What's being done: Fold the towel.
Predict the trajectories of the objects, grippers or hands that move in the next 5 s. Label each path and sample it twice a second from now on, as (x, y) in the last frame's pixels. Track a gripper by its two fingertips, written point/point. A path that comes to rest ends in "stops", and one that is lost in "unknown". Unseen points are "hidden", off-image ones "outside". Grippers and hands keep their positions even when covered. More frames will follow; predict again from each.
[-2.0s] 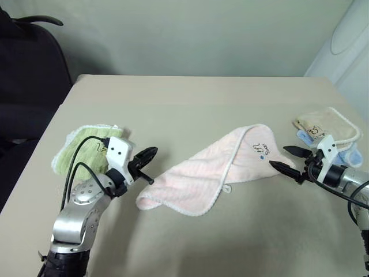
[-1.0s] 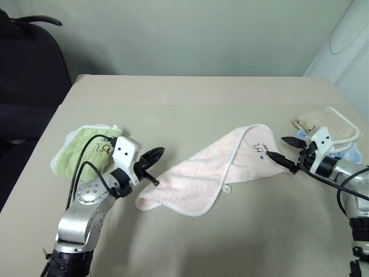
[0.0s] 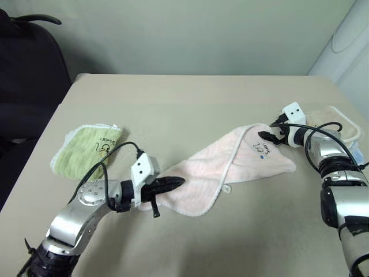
pink towel: (216, 168) (216, 168) (216, 168) (216, 168) (216, 167) (219, 164) (217, 165) (219, 165) (228, 147) (226, 99) (225, 146)
left gripper: (184, 179)/(184, 181) (197, 199)/(194, 222) (201, 208)/(198, 230) (201, 202)/(200, 219) (199, 203)/(200, 206) (194, 195)/(195, 198) (183, 205)/(184, 209) (177, 202)/(178, 205) (164, 151)/(165, 154) (147, 68)/(148, 70) (147, 145)/(149, 148)
right gripper: (258, 133)/(271, 125) (259, 145)/(274, 134) (262, 150)/(278, 140) (256, 146)/(273, 136) (255, 142)/(271, 132) (249, 132)/(260, 124) (254, 130)/(259, 121) (263, 127)/(265, 119) (289, 109)/(291, 108) (313, 76)/(315, 74) (304, 136)/(306, 134)

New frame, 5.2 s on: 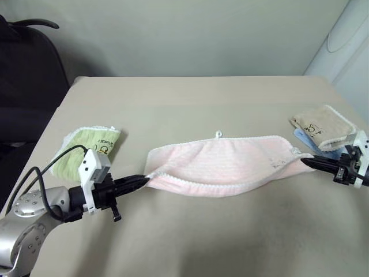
pink towel: (225, 165) (220, 150) (220, 153) (220, 153) (220, 153) (220, 153) (216, 153) stops
left gripper: (148, 177)/(149, 179) (142, 138)/(146, 142) (144, 145)/(157, 158) (129, 143)/(145, 156) (142, 158)/(152, 179) (146, 156)/(153, 181) (144, 143)/(157, 163) (146, 138)/(162, 155) (148, 136)/(166, 150) (151, 138)/(169, 152) (154, 139)/(172, 153)
right gripper: (300, 160)/(302, 158) (287, 131)/(291, 129) (277, 141)/(287, 136) (297, 137)/(312, 132) (292, 146)/(302, 148) (286, 151)/(291, 157) (283, 150)/(289, 162) (278, 148)/(286, 161) (274, 145)/(282, 157) (262, 138)/(266, 143) (241, 143)/(243, 144)

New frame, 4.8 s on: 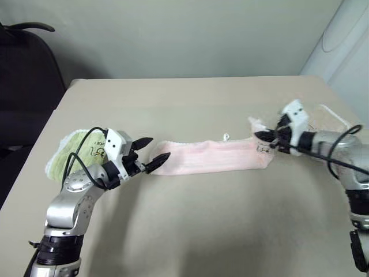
pink towel: (214, 154) (212, 155) (212, 155) (212, 155) (212, 155) (215, 155) (220, 156) (216, 154) (202, 151) (216, 150) (226, 148)
left gripper: (153, 138)/(171, 153) (155, 140)/(173, 154) (144, 137)/(162, 145) (144, 146)/(162, 148) (153, 162)/(159, 161) (160, 168)/(165, 162) (163, 165)/(169, 156) (159, 159)/(161, 155) (142, 143)/(144, 139) (188, 136)/(190, 133) (233, 139)/(235, 135)
right gripper: (254, 133)/(257, 135) (221, 159)/(223, 158) (238, 140)/(246, 130) (231, 148)/(235, 146) (231, 142)/(232, 141) (231, 131)/(232, 130) (233, 125)/(234, 124) (236, 123)/(237, 122) (240, 125)/(242, 123) (245, 123)/(246, 122) (256, 118)/(257, 117)

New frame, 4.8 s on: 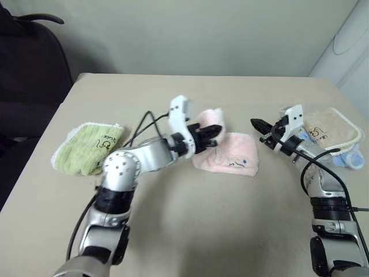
pink towel: (223, 147) (231, 151) (232, 151) (232, 151) (231, 153) (231, 154) (235, 154) (243, 156) (251, 157) (247, 155) (190, 145)
left gripper: (220, 130)/(222, 127) (253, 151)/(255, 148) (242, 139)/(258, 137) (216, 138)/(223, 144) (215, 141)/(217, 144) (206, 151)/(208, 150) (211, 155)/(215, 150) (231, 156)/(236, 152) (242, 160)/(244, 157) (235, 158)/(237, 155) (184, 150)/(185, 146)
right gripper: (250, 120)/(251, 119) (264, 114)/(265, 113) (266, 116)/(268, 115) (244, 138)/(246, 137) (247, 148)/(249, 146) (254, 141)/(256, 140) (258, 135)/(259, 134) (260, 132)/(261, 131) (261, 130)/(262, 129) (264, 126)/(265, 125) (261, 124)/(262, 123)

